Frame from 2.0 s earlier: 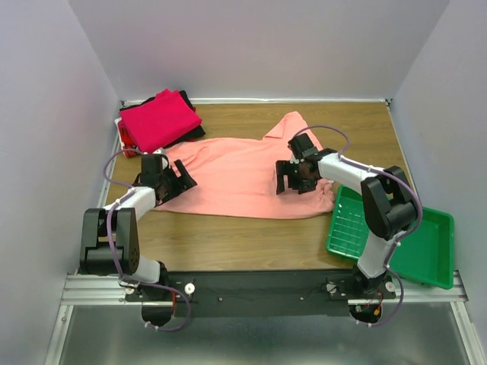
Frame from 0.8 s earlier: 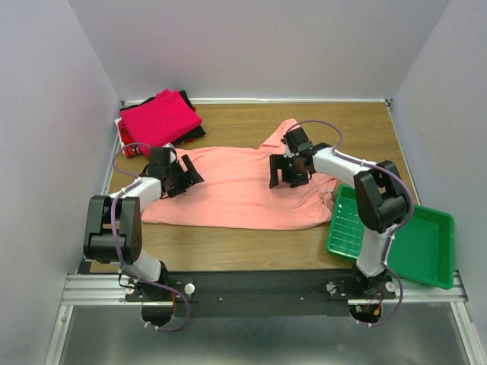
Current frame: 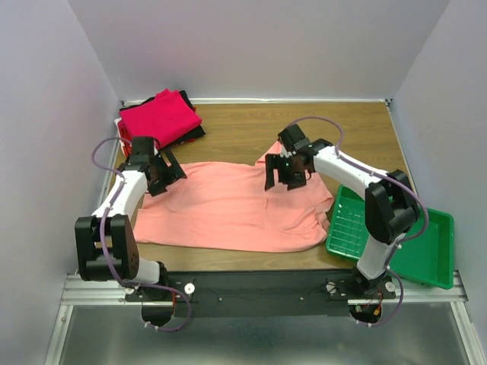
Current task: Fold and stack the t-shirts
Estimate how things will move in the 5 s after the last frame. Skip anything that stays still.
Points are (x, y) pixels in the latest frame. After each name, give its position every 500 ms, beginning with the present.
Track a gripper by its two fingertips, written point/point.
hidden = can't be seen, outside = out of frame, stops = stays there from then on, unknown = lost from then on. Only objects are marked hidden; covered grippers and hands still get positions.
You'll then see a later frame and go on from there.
robot's left gripper: (167, 190)/(185, 177) (150, 176)/(162, 169) (146, 171)/(157, 165) (148, 166)/(155, 162) (154, 163)/(154, 163) (152, 149)/(152, 149) (152, 157)/(160, 154) (153, 164)/(161, 160) (156, 162)/(156, 162) (156, 153)/(156, 153) (156, 153)/(156, 153)
robot's right gripper: (267, 188)/(287, 189) (277, 139)/(296, 142) (276, 152)/(295, 155) (276, 152)/(295, 156) (276, 152)/(295, 156) (276, 156)/(295, 159) (277, 168)/(296, 171) (277, 168)/(296, 172) (279, 157)/(298, 161) (289, 128)/(303, 132) (289, 130)/(299, 132)

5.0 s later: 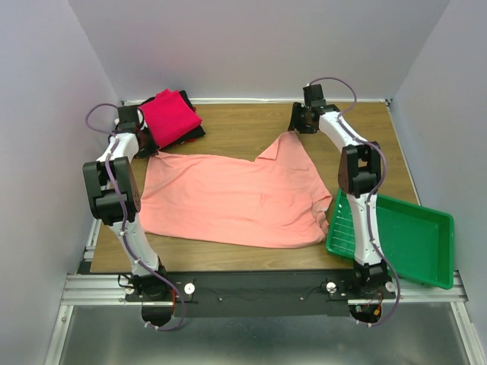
salmon pink t-shirt: (239, 198) (239, 198) (239, 198) (243, 180) (243, 177) (243, 181) (240, 184) (239, 188) stops
robot's left gripper: (156, 153)/(156, 153) (157, 154)/(157, 154) (158, 154)/(158, 154) (165, 143)/(165, 143) (166, 143)/(166, 143) (158, 148)/(158, 148) (152, 146)/(152, 146) (150, 156)/(150, 156) (148, 168)/(148, 168) (132, 173)/(152, 162) (163, 158)/(183, 150)
robot's right gripper: (289, 130)/(299, 132) (287, 132)/(295, 134) (288, 134)/(288, 134) (303, 117)/(303, 117) (304, 125)/(304, 125) (307, 137)/(307, 137) (310, 152)/(310, 152) (310, 171)/(310, 171) (309, 186)/(309, 186) (291, 184)/(306, 185) (270, 205)/(279, 203)

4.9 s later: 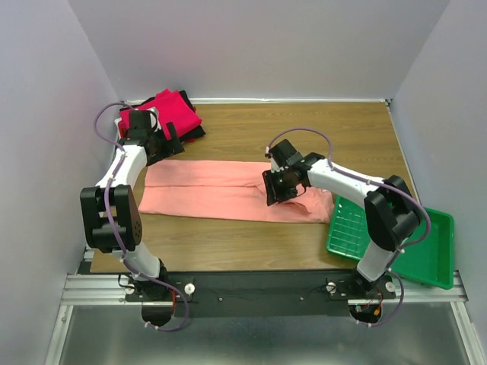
robot's left gripper: (162, 158)/(182, 150) (164, 160)/(184, 152) (165, 160)/(185, 152) (165, 162)/(185, 153) (165, 163)/(185, 155) (170, 161)/(190, 154) (191, 168)/(211, 163) (190, 176)/(210, 170) stops
robot's right gripper: (269, 203)/(278, 201) (269, 202)/(277, 200) (275, 201)/(275, 201) (270, 197)/(270, 197) (264, 205)/(269, 204) (274, 180)/(286, 179) (315, 159)/(329, 161) (322, 163)/(326, 164) (328, 165)/(328, 165) (323, 168)/(330, 170) (326, 174)/(327, 174)

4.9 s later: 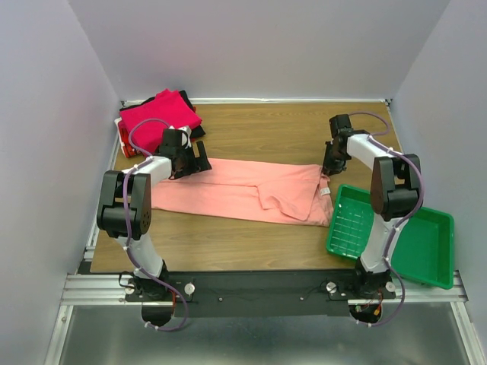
salmon pink t-shirt: (236, 190) (236, 190) (238, 186) (237, 187) (237, 187) (237, 185) (242, 181) stops
robot's left gripper: (190, 173)/(209, 168) (189, 173)/(209, 168) (185, 183)/(205, 178) (182, 185)/(203, 179) (189, 185)/(208, 180) (190, 185)/(210, 182) (207, 196)/(224, 194) (203, 201)/(221, 198) (203, 202)/(222, 200) stops
robot's right gripper: (326, 173)/(329, 174) (326, 169)/(326, 169) (318, 147)/(318, 147) (308, 129)/(319, 132) (297, 153)/(311, 156) (293, 166)/(306, 170) (283, 131)/(298, 135) (280, 130)/(296, 133) (274, 149)/(286, 149) (276, 160)/(284, 160) (277, 163)/(282, 163)

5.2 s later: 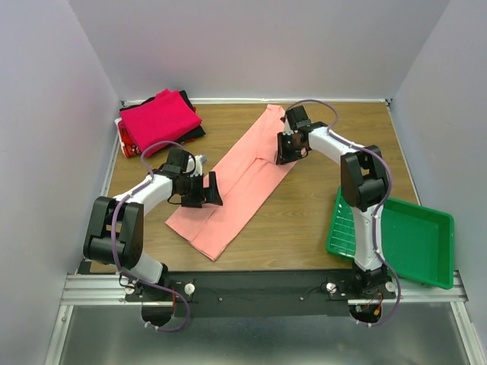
salmon pink t-shirt: (243, 181) (243, 181) (242, 182) (241, 183) (241, 184) (241, 184) (241, 185) (241, 186) (242, 185) (243, 185) (254, 180)
robot's left gripper: (203, 206)/(222, 204) (203, 206)/(222, 204) (203, 207)/(222, 204) (203, 207)/(222, 205) (203, 207)/(222, 205) (203, 207)/(222, 205) (203, 207)/(222, 205) (203, 207)/(222, 205) (203, 207)/(222, 205) (206, 207)/(225, 206) (227, 213)/(243, 213)
robot's right gripper: (277, 163)/(280, 163) (278, 164)/(278, 164) (278, 165)/(278, 165) (278, 165)/(278, 165) (279, 166)/(280, 167) (279, 168)/(279, 168) (279, 171)/(279, 171) (276, 172)/(288, 173) (273, 147)/(285, 148) (276, 156)/(289, 157) (269, 139)/(284, 140)

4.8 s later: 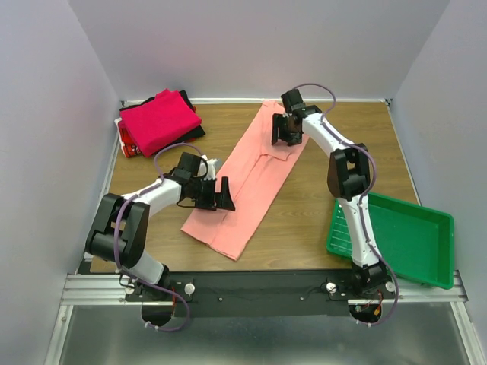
salmon pink t-shirt: (250, 180) (262, 179) (262, 178) (262, 178) (262, 178) (262, 178) (262, 178) (262, 178) (262, 175) (262, 172) (262, 165)
robot's left gripper: (217, 209)/(235, 210) (247, 220)/(260, 222) (244, 209)/(260, 214) (227, 201)/(247, 206) (221, 226)/(237, 228) (221, 235)/(236, 236) (222, 238)/(236, 239) (226, 245)/(237, 246) (233, 247)/(234, 247) (237, 241)/(237, 241) (241, 214)/(241, 214)
robot's right gripper: (273, 144)/(288, 146) (263, 134)/(278, 136) (262, 134)/(277, 135) (278, 141)/(295, 142) (280, 220)/(296, 221) (284, 245)/(295, 246) (287, 251)/(293, 252) (289, 253)/(292, 253) (291, 253)/(291, 253) (292, 245)/(292, 245) (288, 218)/(288, 218)

